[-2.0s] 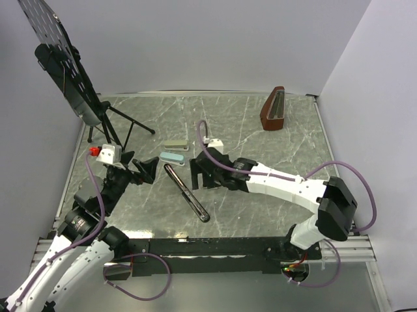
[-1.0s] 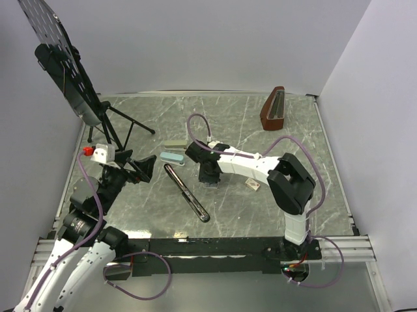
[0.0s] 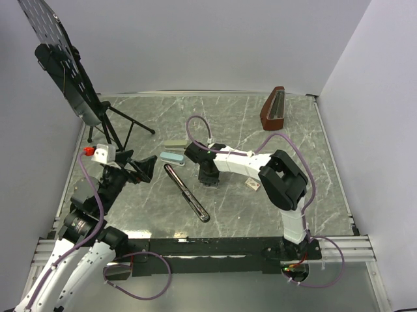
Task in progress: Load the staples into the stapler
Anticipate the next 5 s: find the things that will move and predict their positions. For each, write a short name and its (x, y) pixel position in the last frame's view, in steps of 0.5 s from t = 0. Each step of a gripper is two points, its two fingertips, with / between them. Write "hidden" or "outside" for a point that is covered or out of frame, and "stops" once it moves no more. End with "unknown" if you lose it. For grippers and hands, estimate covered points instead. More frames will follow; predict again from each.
robot's right gripper: (207, 183)/(210, 183) (207, 182)/(209, 182) (205, 180)/(207, 180) (198, 198)/(199, 197) (196, 204)/(197, 203) (195, 204)/(197, 203) (196, 205)/(198, 204) (196, 205)/(198, 204) (196, 206)/(198, 205) (195, 207)/(196, 206) (193, 208)/(195, 207)

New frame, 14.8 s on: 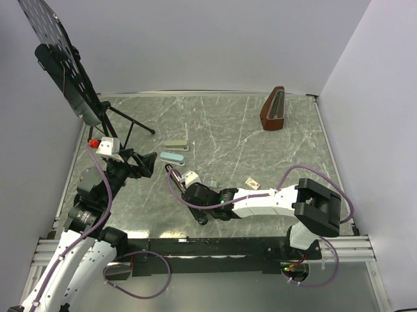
robot's right gripper: (192, 210)/(197, 206) (192, 210)/(198, 205) (194, 210)/(202, 204) (194, 210)/(202, 203) (193, 199)/(202, 193) (192, 201)/(201, 195) (192, 201)/(201, 195) (193, 200)/(203, 195) (195, 202)/(204, 196) (198, 207)/(207, 201) (203, 213)/(211, 207)

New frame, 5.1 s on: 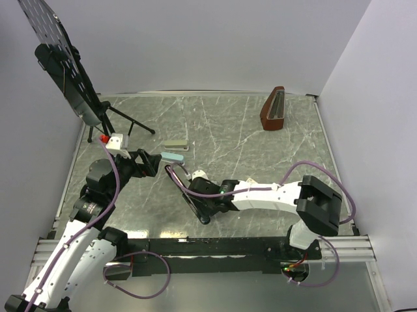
black stapler: (187, 194) (187, 194) (187, 194) (187, 194) (192, 197) (201, 201) (199, 198) (199, 199) (191, 199) (187, 199) (185, 200)
robot's left gripper: (138, 152)/(160, 155) (139, 152)/(160, 155) (139, 154)/(160, 156) (147, 158)/(166, 159) (150, 175)/(166, 170) (158, 177)/(172, 170) (164, 182)/(177, 174) (172, 180)/(180, 176) (167, 173)/(171, 172) (161, 173)/(164, 172) (157, 175)/(160, 173)
robot's right gripper: (203, 213)/(212, 207) (180, 191)/(191, 183) (179, 192)/(186, 187) (181, 193)/(187, 189) (188, 194)/(192, 191) (195, 199)/(198, 195) (193, 195)/(196, 191) (191, 198)/(195, 194) (187, 200)/(197, 189) (197, 214)/(207, 202) (201, 215)/(209, 206)

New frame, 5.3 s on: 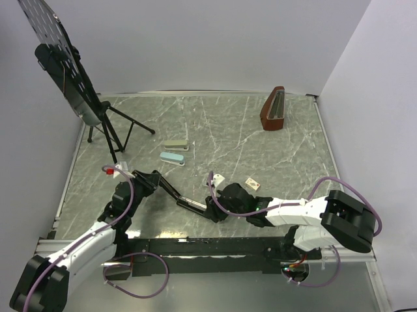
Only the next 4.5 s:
black stapler: (183, 200) (185, 200) (192, 201) (196, 201) (199, 200) (202, 199) (198, 196) stops
robot's left gripper: (155, 175)/(158, 174) (161, 174)/(165, 173) (184, 177)/(190, 179) (194, 189)/(205, 194) (195, 197)/(214, 207) (172, 184)/(192, 186) (155, 170)/(176, 168) (150, 155)/(172, 157) (142, 155)/(164, 157) (139, 154)/(161, 156)
robot's right gripper: (203, 214)/(209, 208) (206, 213)/(207, 212) (210, 214)/(211, 212) (210, 211)/(211, 209) (207, 200)/(208, 198) (207, 208)/(214, 200) (203, 192)/(206, 189) (204, 199)/(205, 198) (198, 198)/(208, 191) (194, 201)/(206, 190)

